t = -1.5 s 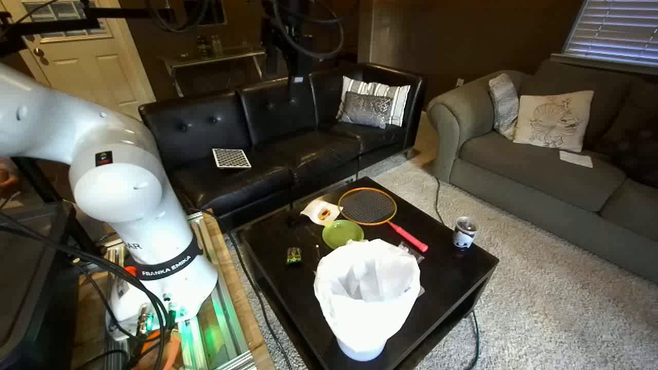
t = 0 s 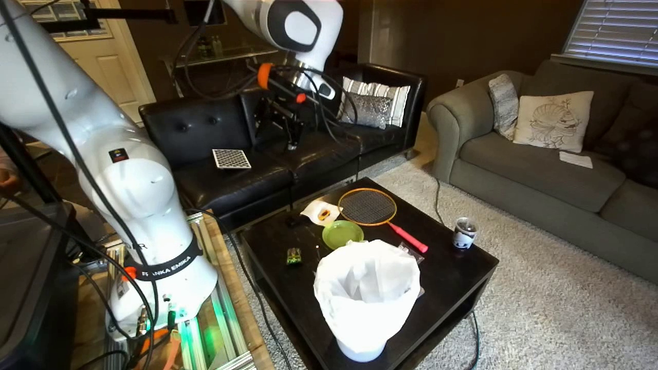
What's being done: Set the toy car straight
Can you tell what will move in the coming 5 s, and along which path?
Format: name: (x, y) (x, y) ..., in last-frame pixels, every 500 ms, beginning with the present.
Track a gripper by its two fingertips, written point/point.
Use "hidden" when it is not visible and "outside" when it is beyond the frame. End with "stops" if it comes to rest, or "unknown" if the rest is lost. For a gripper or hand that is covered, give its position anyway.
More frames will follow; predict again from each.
gripper: (286, 156)/(261, 139) (301, 175)/(276, 166) (304, 175)/(278, 168) (306, 177)/(280, 171) (307, 191)/(282, 190) (303, 206)/(279, 205) (303, 209)/(280, 208) (307, 213)/(285, 216) (307, 225)/(286, 227) (305, 237)/(284, 238) (304, 244)/(284, 245)

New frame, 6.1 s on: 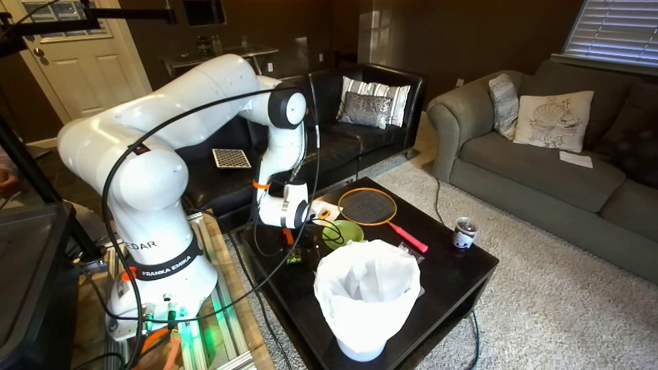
gripper: (306, 255)/(286, 254) (303, 256)/(289, 256) (303, 256)/(289, 255) (304, 253)/(289, 251) (302, 253)/(290, 247) (303, 257)/(293, 248) (300, 260)/(293, 250) (299, 264)/(292, 253) (301, 266)/(293, 254) (303, 266)/(293, 250) (306, 255)/(295, 240)

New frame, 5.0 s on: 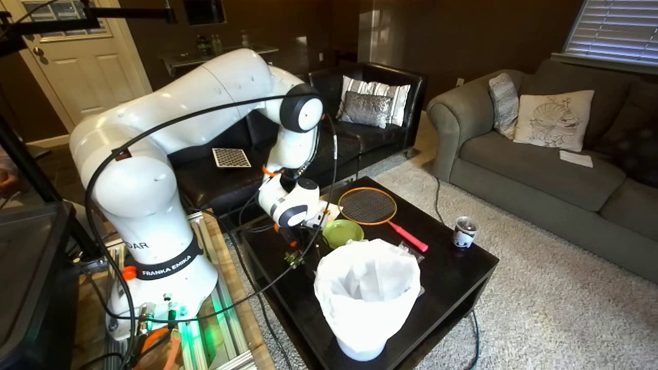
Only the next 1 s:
gripper: (306, 255)/(295, 240) (306, 243)/(295, 229) (305, 236)/(293, 223)

